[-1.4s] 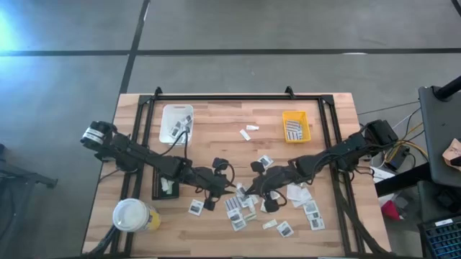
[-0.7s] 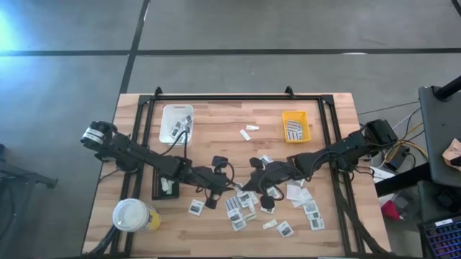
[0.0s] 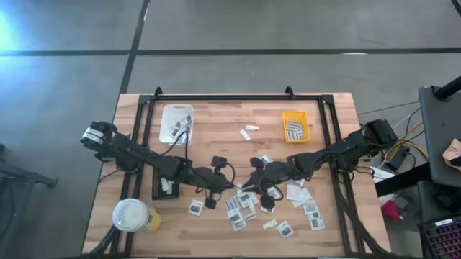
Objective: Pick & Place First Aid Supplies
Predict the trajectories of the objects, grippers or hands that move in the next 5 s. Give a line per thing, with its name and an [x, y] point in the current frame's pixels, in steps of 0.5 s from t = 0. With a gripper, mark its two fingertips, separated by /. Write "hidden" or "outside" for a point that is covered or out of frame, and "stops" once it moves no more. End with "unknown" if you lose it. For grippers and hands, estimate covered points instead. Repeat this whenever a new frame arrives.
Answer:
small white wipe packet: [239, 188] hidden hidden hidden hidden hidden hidden hidden hidden [183, 137] [184, 137]
robot's left gripper: [234, 186]/[234, 186] [217, 164]/[217, 164] [196, 141]/[196, 141] [184, 131]/[184, 131] [173, 129]/[173, 129] [174, 133]/[175, 133] [177, 129]/[179, 131] [190, 126]/[192, 128] [214, 143]/[215, 146] [237, 176]/[237, 179] [241, 184]/[241, 187]
robot's right gripper: [243, 191]/[242, 188] [255, 191]/[254, 186] [257, 196]/[256, 192] [258, 198]/[258, 196] [258, 198]/[258, 196] [258, 198]/[258, 196] [259, 199]/[258, 196] [262, 196]/[262, 194] [262, 194]/[262, 192] stops

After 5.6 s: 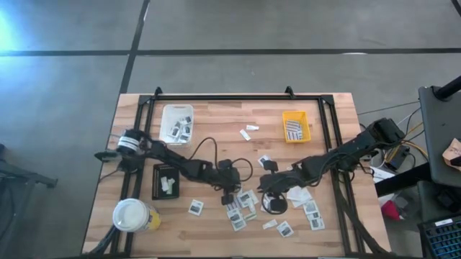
wrapped adhesive bandage: [240, 189] [241, 184] [242, 179] stops
robot's left gripper: [240, 184]/[241, 187] [238, 169]/[240, 171] [239, 173]/[241, 174] [237, 176]/[239, 177] stops
robot's right gripper: [258, 192]/[258, 190] [259, 192]/[258, 190] [258, 187]/[257, 185] [253, 183]/[253, 181] [252, 185]/[252, 183] [248, 189]/[247, 187] [245, 187]/[243, 182] [245, 182]/[244, 178] stops

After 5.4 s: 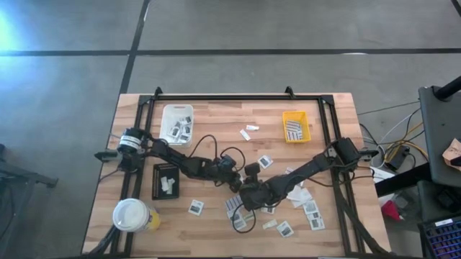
wrapped adhesive bandage: [242, 180] [240, 177] [238, 176] [237, 176] [237, 176] [237, 176] [238, 176] [242, 176] [248, 180] [254, 184] [248, 191]
robot's left gripper: [237, 176]/[238, 177] [236, 172]/[237, 173] [231, 170]/[233, 171] [231, 171]/[232, 172] [230, 171]/[232, 172] [230, 173]/[232, 174] [230, 171]/[232, 173] [232, 169]/[233, 171] [236, 179]/[236, 182] [240, 185]/[240, 188] [241, 189]/[241, 192]
robot's right gripper: [244, 183]/[244, 182] [245, 183]/[244, 182] [241, 187]/[241, 183] [237, 183]/[237, 177] [237, 180]/[238, 176] [240, 178]/[240, 176] [239, 177]/[239, 177] [244, 178]/[244, 178] [253, 176]/[253, 176] [253, 185]/[253, 185] [249, 191]/[249, 191]

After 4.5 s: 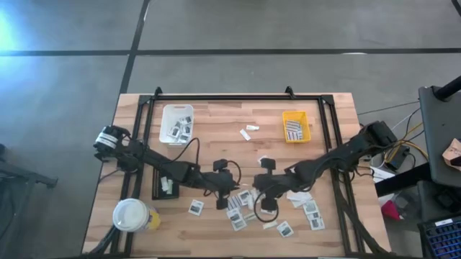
wrapped adhesive bandage: [254, 184] [248, 191] [245, 192] [243, 192] [243, 192] [243, 192] [242, 189] [241, 188] [237, 187] [232, 184] [223, 182]
robot's left gripper: [240, 185]/[240, 188] [241, 189]/[241, 192] [242, 189]/[242, 191] [242, 190]/[241, 193] [240, 190]/[240, 192] [241, 189]/[240, 192] [241, 187]/[241, 190] [240, 186]/[240, 188] [239, 186]/[239, 188] [237, 187]/[237, 187] [221, 184]/[221, 184]
robot's right gripper: [253, 185]/[253, 185] [249, 191]/[249, 191] [248, 193]/[248, 193] [247, 192]/[247, 192] [246, 192]/[246, 192] [247, 192]/[247, 192] [247, 189]/[247, 189] [246, 188]/[246, 188] [244, 188]/[244, 188] [246, 189]/[246, 187] [251, 190]/[251, 184]

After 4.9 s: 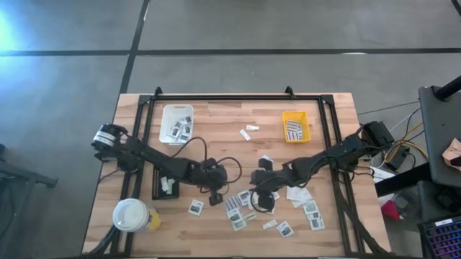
wrapped adhesive bandage: [228, 183] [206, 179] [186, 172] hidden hidden hidden hidden hidden hidden hidden hidden
robot's left gripper: [226, 185]/[226, 185] [205, 181]/[205, 181] [182, 177]/[182, 177] [172, 181]/[172, 181] [169, 181]/[169, 181] [171, 183]/[172, 184] [166, 182]/[169, 184] [181, 173]/[184, 176] [203, 176]/[205, 181] [224, 195]/[224, 201] [232, 202]/[232, 207]
robot's right gripper: [250, 190]/[250, 184] [251, 189]/[252, 185] [252, 188]/[252, 186] [253, 188]/[253, 186] [253, 188]/[253, 186] [254, 188]/[255, 185] [257, 187]/[257, 185] [262, 175]/[263, 172] stops

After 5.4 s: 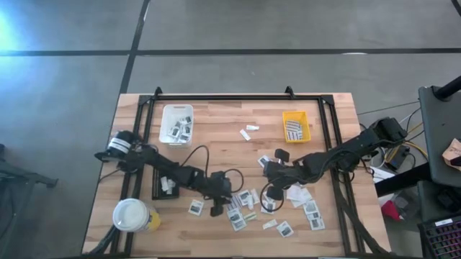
striped bandage packet: [233, 204] [233, 204] [233, 204] [233, 202] [232, 188] [233, 183] stops
square white wipe packet: [235, 215] [235, 215] [235, 215] [235, 215] [234, 199] [234, 194] [235, 193] stops
robot's left gripper: [232, 198]/[232, 203] [229, 193]/[230, 197] [236, 200]/[235, 205] [232, 199]/[231, 204] [225, 181]/[227, 185] [228, 167]/[230, 170] [237, 175]/[239, 179] [232, 172]/[233, 175] stops
robot's right gripper: [264, 175]/[264, 173] [263, 175]/[264, 173] [264, 175]/[264, 173] [264, 175]/[264, 173] [264, 175]/[264, 173] [259, 177]/[259, 174] [255, 178]/[256, 176] [251, 183]/[250, 181] [246, 185]/[246, 183] [247, 185]/[246, 183] [243, 181]/[242, 179]

